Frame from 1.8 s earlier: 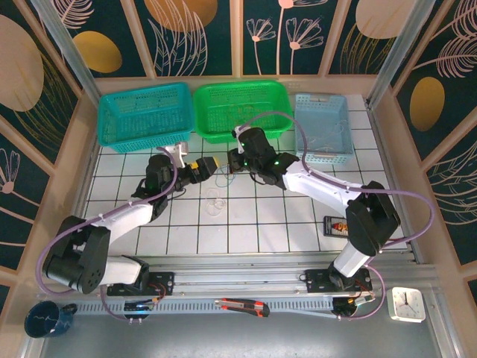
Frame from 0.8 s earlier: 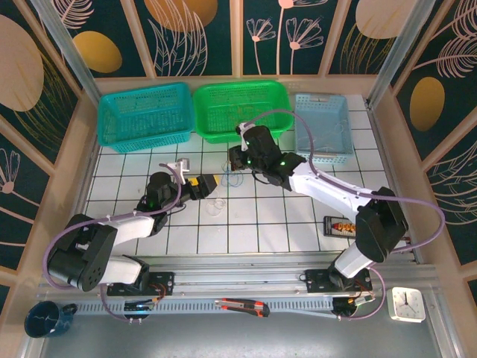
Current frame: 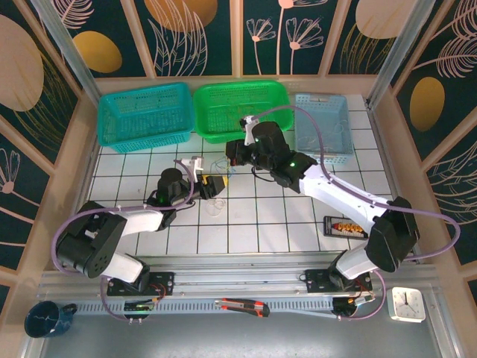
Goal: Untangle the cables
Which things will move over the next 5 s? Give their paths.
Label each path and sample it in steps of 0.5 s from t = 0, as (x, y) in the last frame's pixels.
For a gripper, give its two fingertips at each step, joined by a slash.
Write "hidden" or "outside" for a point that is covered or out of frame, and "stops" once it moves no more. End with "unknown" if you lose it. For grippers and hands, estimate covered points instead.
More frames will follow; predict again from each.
yellow cable: (228, 163) (242, 154) (278, 132) (282, 133) (261, 143) (243, 145) (233, 144) (227, 144) (232, 145) (230, 150) (220, 158)
blue cable: (222, 167) (217, 168) (217, 182) (212, 186) (215, 189) stops
robot's left gripper: (219, 177)/(226, 178) (217, 175)/(217, 175) (209, 185)/(210, 185) (203, 187)/(216, 185) (207, 170)/(220, 169) (220, 159)/(229, 156) (224, 151)/(230, 148) (228, 152)/(231, 149) (230, 149)/(230, 149) (222, 154)/(222, 154) (215, 154)/(215, 154)
robot's right gripper: (227, 147)/(227, 147) (246, 139)/(246, 139) (291, 119)/(291, 119) (292, 122)/(293, 122) (269, 130)/(269, 130) (247, 133)/(247, 134) (239, 135)/(239, 135) (232, 137)/(232, 137) (231, 138)/(231, 138) (273, 126)/(273, 126) (297, 128)/(297, 128)

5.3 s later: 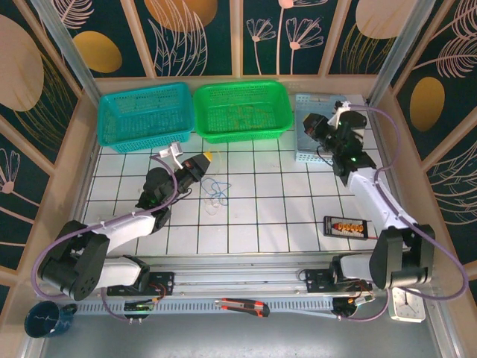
yellow cable: (216, 161) (219, 147) (233, 105) (237, 116) stops
blue cable: (216, 190) (216, 190) (216, 190) (216, 190) (216, 190) (216, 190) (213, 187) (224, 165) (226, 157) (224, 154) (220, 153)
robot's left gripper: (210, 154)/(210, 154) (212, 137)/(212, 137) (222, 94)/(226, 93) (215, 93)/(235, 91) (198, 121)/(218, 119) (183, 151)/(204, 147) (179, 156)/(200, 151) (183, 151)/(202, 147) (197, 156)/(211, 152) (210, 160)/(223, 156) (207, 158)/(220, 151)
robot's right gripper: (306, 118)/(306, 118) (288, 103)/(288, 103) (261, 140)/(261, 140) (245, 161)/(251, 161) (227, 178)/(238, 177) (216, 194)/(229, 194) (222, 187)/(222, 187) (227, 156)/(227, 156) (233, 145)/(233, 145) (228, 142)/(228, 142) (218, 145)/(218, 145)

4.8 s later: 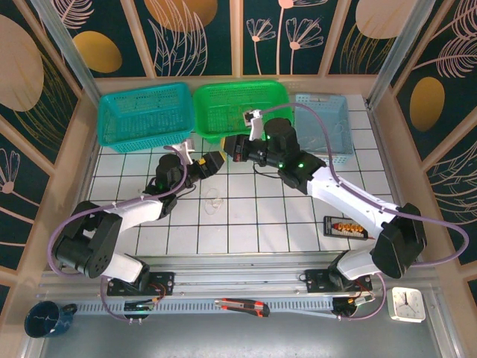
blue cable: (222, 153) (218, 152) (225, 148) (232, 145) (253, 150) (227, 147) (191, 124) (174, 118) (168, 121) (165, 122) (165, 123)
robot's left gripper: (210, 159)/(223, 154) (205, 155)/(218, 149) (208, 157)/(211, 155) (209, 157)/(209, 157) (207, 152)/(216, 148) (177, 141)/(192, 132) (140, 129)/(154, 114) (135, 132)/(147, 115) (139, 133)/(151, 117) (141, 141)/(153, 124) (142, 146)/(155, 129)
robot's right gripper: (222, 142)/(222, 142) (214, 146)/(214, 146) (234, 126)/(234, 126) (247, 123)/(248, 123) (240, 129)/(240, 129) (228, 124)/(228, 124) (195, 105)/(195, 105) (173, 94)/(173, 94) (172, 108)/(182, 109) (168, 107)/(183, 108) (175, 120)/(190, 122)

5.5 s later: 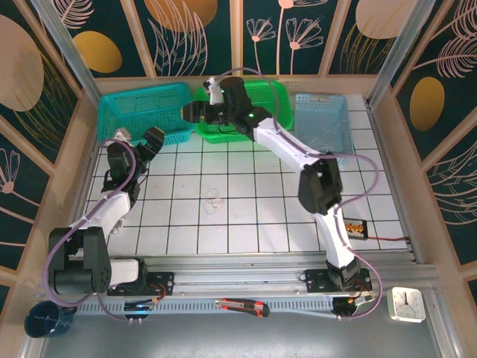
white cable: (213, 202) (213, 202) (213, 202) (213, 202) (213, 204) (226, 171) (230, 159) (233, 154) (246, 154) (272, 151) (273, 143)
robot's left gripper: (145, 147)/(157, 131) (155, 154)/(167, 140) (165, 162)/(177, 150) (165, 162)/(177, 150) (165, 162)/(177, 150) (171, 162)/(184, 151) (206, 156)/(217, 151) (221, 154)/(229, 152) (233, 152)/(233, 152) (220, 141)/(220, 141) (226, 149)/(236, 149)
robot's right gripper: (182, 114)/(197, 114) (218, 171)/(231, 169) (214, 198)/(222, 194) (212, 201)/(218, 197) (214, 205)/(219, 203) (227, 179)/(227, 179) (235, 153)/(235, 153) (235, 153)/(235, 153) (249, 154)/(250, 154) (293, 145)/(293, 146) (282, 140)/(282, 140)

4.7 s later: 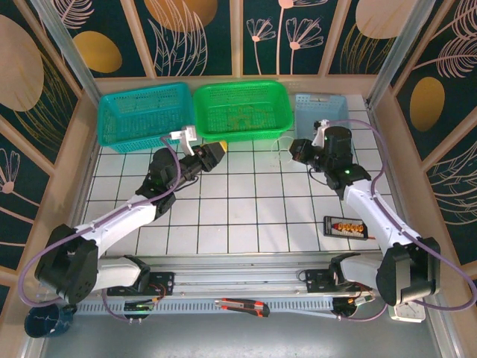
white cable: (282, 149) (266, 139) (258, 134) (264, 130) (281, 125) (298, 120) (310, 122) (315, 133) (317, 140) stops
robot's left gripper: (219, 143)/(225, 143) (232, 152)/(241, 152) (250, 149)/(259, 151) (251, 143)/(259, 145) (250, 135)/(253, 136) (242, 141)/(242, 141) (231, 144)/(238, 144) (199, 144)/(216, 142) (130, 148)/(157, 139) (115, 178)/(141, 168) (125, 164)/(152, 158)
robot's right gripper: (291, 145)/(291, 145) (274, 136)/(274, 136) (261, 132)/(261, 132) (262, 128)/(262, 128) (261, 130)/(261, 130) (289, 120)/(289, 120) (321, 128)/(322, 128) (318, 113)/(334, 124) (325, 138)/(348, 149) (322, 158)/(347, 165) (326, 162)/(352, 168)

